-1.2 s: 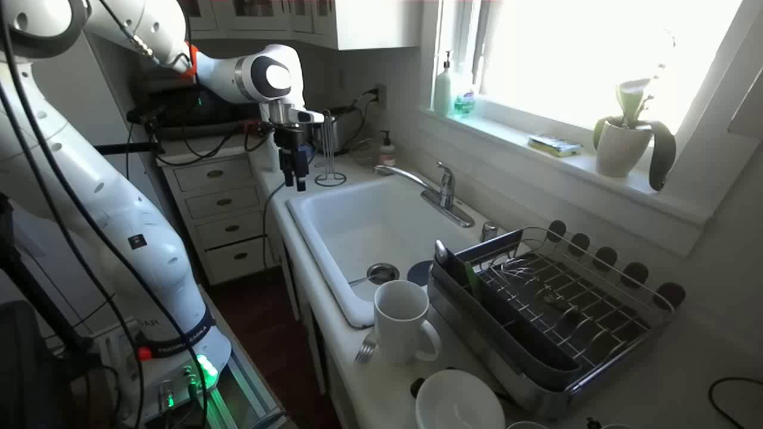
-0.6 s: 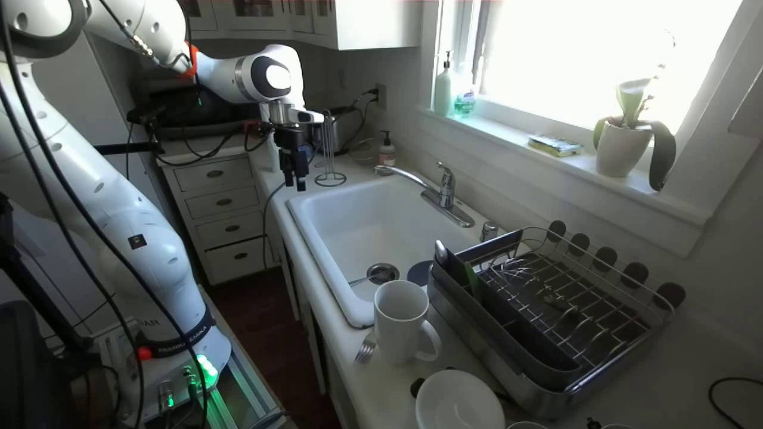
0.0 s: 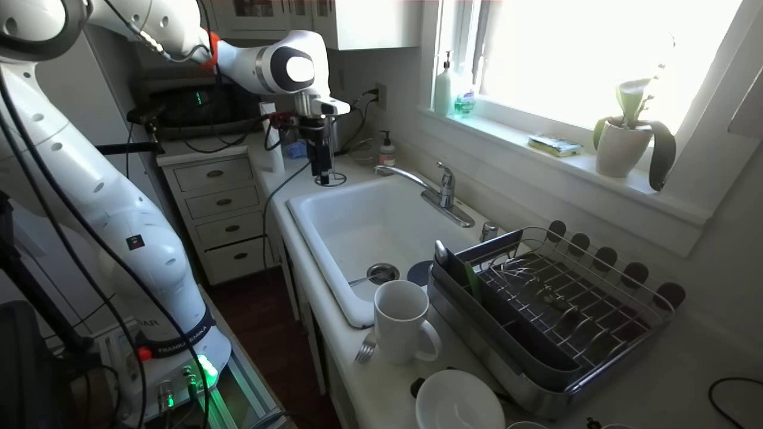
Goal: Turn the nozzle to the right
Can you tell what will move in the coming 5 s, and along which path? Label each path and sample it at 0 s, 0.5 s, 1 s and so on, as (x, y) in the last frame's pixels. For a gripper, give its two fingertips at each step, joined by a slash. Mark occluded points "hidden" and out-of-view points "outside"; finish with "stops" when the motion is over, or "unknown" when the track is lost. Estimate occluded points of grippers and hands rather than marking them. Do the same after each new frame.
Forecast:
chrome faucet spout: (408, 176) (408, 176) (408, 176) (408, 176) (408, 176) (408, 176) (408, 177) (410, 183) (415, 189) (419, 192) (424, 195)
gripper: (327, 183)/(319, 175) (359, 170)/(354, 158) (375, 159)/(372, 148) (380, 163)/(377, 152) (379, 176)/(377, 165) (378, 181)/(378, 172) (378, 183)/(378, 173) (377, 194)/(379, 183) (381, 210)/(387, 197) (389, 224)/(401, 208) (390, 225)/(404, 208)

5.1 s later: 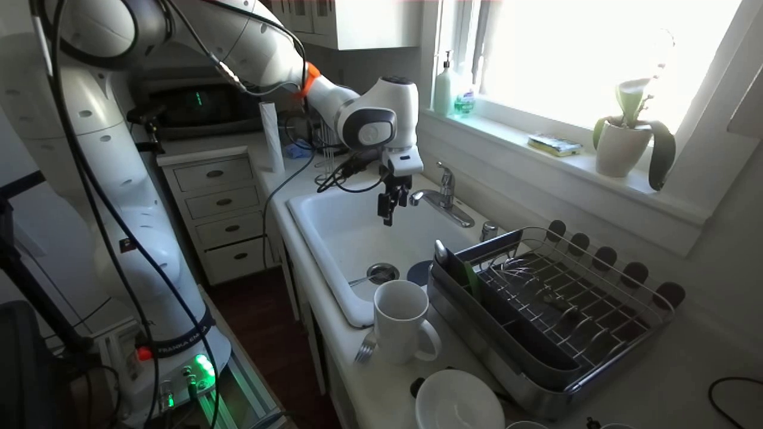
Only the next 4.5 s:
chrome faucet spout: (424, 195) (424, 195) (424, 195) (424, 195) (426, 196) (435, 199) (444, 201) stops
gripper: (389, 225)/(403, 207) (386, 211)/(398, 195) (397, 206)/(404, 199) (406, 200)/(407, 200) (409, 202)/(409, 202) (422, 206)/(422, 205) (432, 208)/(432, 208) (394, 195)/(395, 194) (372, 166)/(372, 162) (356, 142)/(353, 142)

